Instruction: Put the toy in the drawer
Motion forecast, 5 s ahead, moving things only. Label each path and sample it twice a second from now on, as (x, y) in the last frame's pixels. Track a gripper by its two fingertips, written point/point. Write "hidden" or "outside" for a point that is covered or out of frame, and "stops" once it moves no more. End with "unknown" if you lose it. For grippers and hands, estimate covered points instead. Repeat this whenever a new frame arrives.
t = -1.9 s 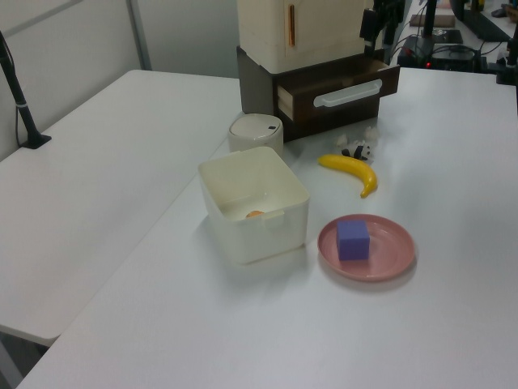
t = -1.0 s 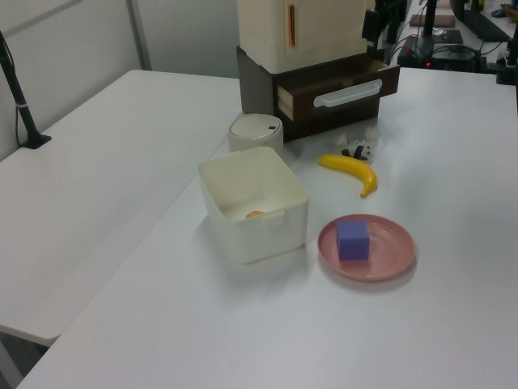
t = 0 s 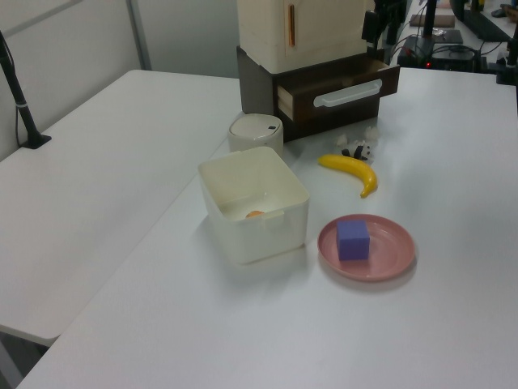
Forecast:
panda toy: (357, 151) (357, 151) (357, 151) (357, 151) (357, 151) (357, 151) (357, 151) (356, 150) (354, 141) (354, 117) (359, 95)
gripper: (390, 45)/(372, 57) (390, 45)/(371, 57) (390, 48)/(371, 60) (390, 56)/(372, 68) (388, 67)/(372, 80) (381, 99)/(367, 114) (377, 129)/(364, 145) (370, 147)/(362, 159) (363, 147)/(359, 153) (364, 121)/(360, 127) (373, 95)/(369, 100)

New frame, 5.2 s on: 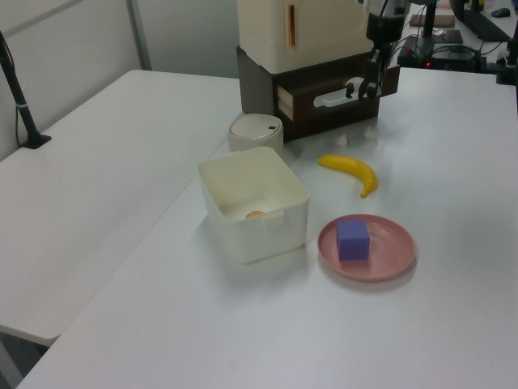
panda toy: (362, 88) (364, 85) (369, 74) (367, 71) (360, 71) (350, 79) (348, 80) (353, 79) stops
gripper: (375, 91)/(372, 95) (378, 89)/(374, 93) (384, 74)/(381, 77) (381, 77)/(377, 80) (372, 71)/(365, 73) (351, 89)/(342, 90) (349, 87)/(339, 87) (358, 85)/(332, 84) (356, 84)/(330, 83) (356, 85)/(332, 87) (370, 84)/(358, 98)

